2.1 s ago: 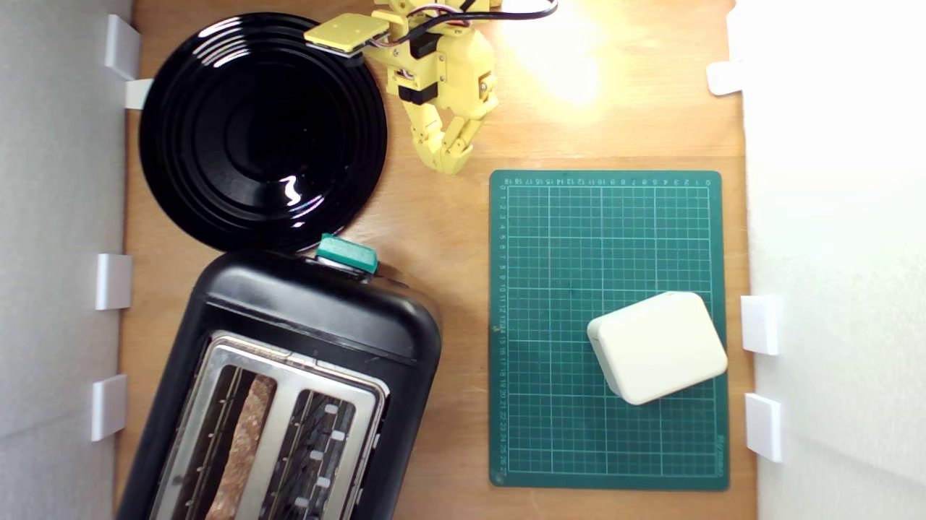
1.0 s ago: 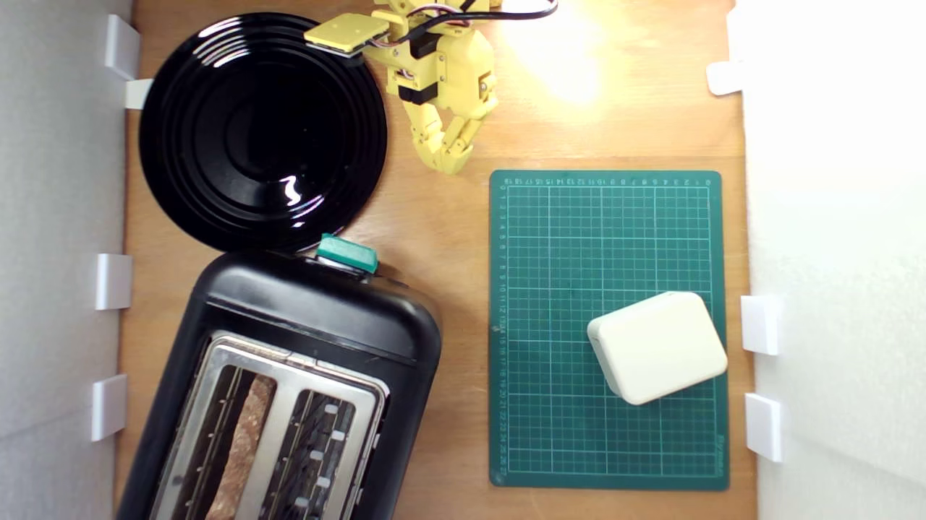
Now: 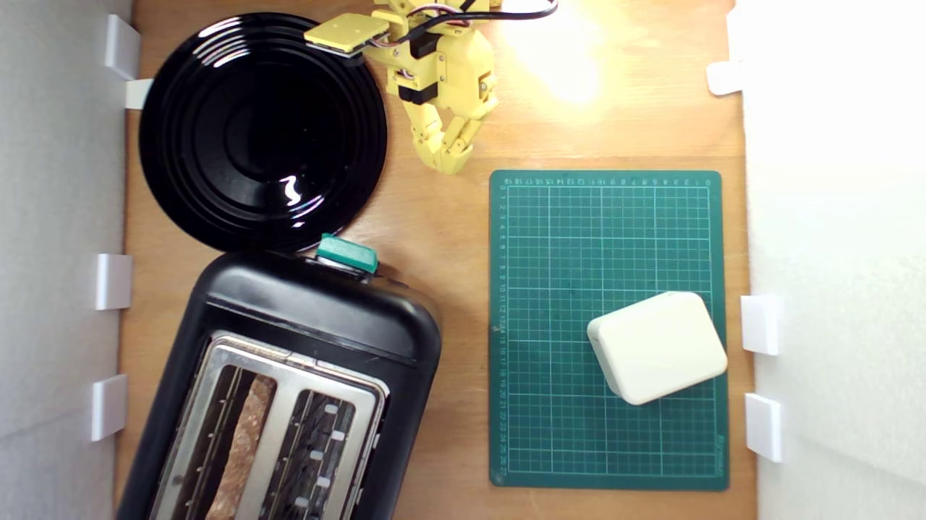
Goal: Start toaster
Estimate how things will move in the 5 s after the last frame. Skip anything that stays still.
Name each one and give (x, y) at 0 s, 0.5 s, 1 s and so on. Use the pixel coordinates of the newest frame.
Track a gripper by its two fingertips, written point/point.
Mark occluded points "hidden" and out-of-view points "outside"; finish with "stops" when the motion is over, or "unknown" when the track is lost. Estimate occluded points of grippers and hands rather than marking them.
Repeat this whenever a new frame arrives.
yellow robot gripper: (440, 169)/(450, 172) (440, 169)/(450, 172) (428, 168)/(439, 171) (405, 169)/(418, 172) (371, 189)/(386, 193) (356, 229)/(370, 233) (349, 241)/(363, 246) (341, 253)/(356, 258) stops

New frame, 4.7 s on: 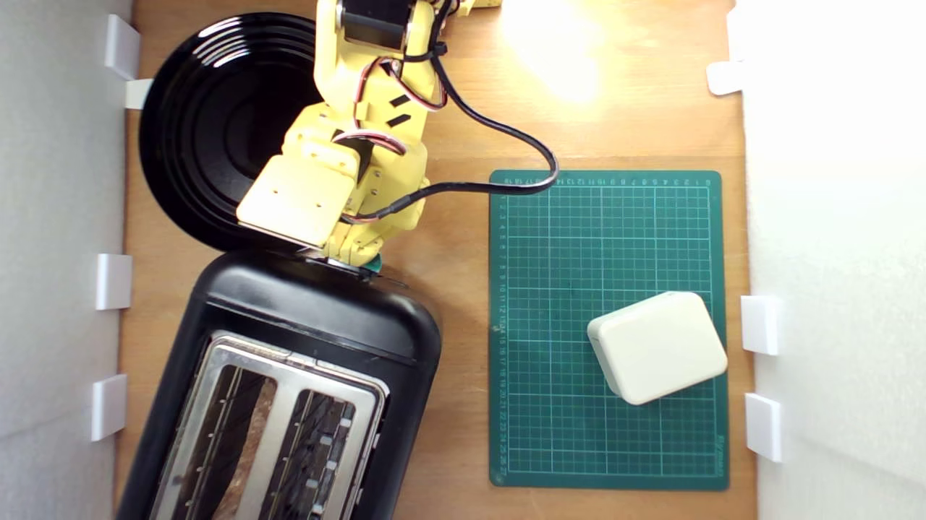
yellow robot gripper: (339, 260)/(353, 264) (344, 260)/(359, 264) (350, 261)/(363, 265) (349, 262)/(363, 266) (344, 263)/(359, 267) (344, 263)/(359, 267) (344, 263)/(359, 267) (349, 263)/(363, 267) (352, 262)/(364, 268) (352, 267)/(365, 273) (365, 254)/(378, 259)

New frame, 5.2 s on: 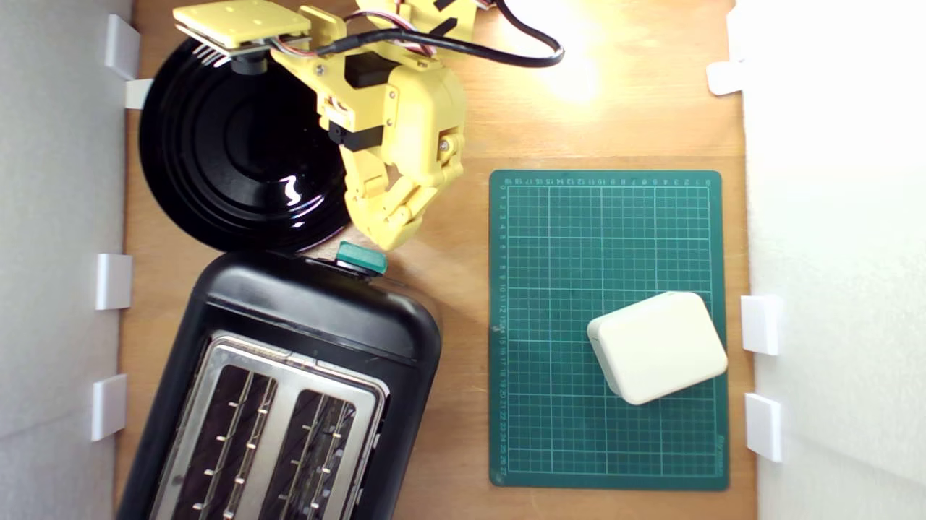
yellow robot gripper: (375, 243)/(386, 248) (383, 214)/(394, 218) (390, 185)/(401, 188) (400, 178)/(412, 181) (402, 178)/(414, 181) (399, 175)/(411, 179) (409, 168)/(419, 171) (425, 166)/(435, 169) (436, 164)/(447, 167) (448, 162)/(458, 165) (453, 162)/(463, 165)

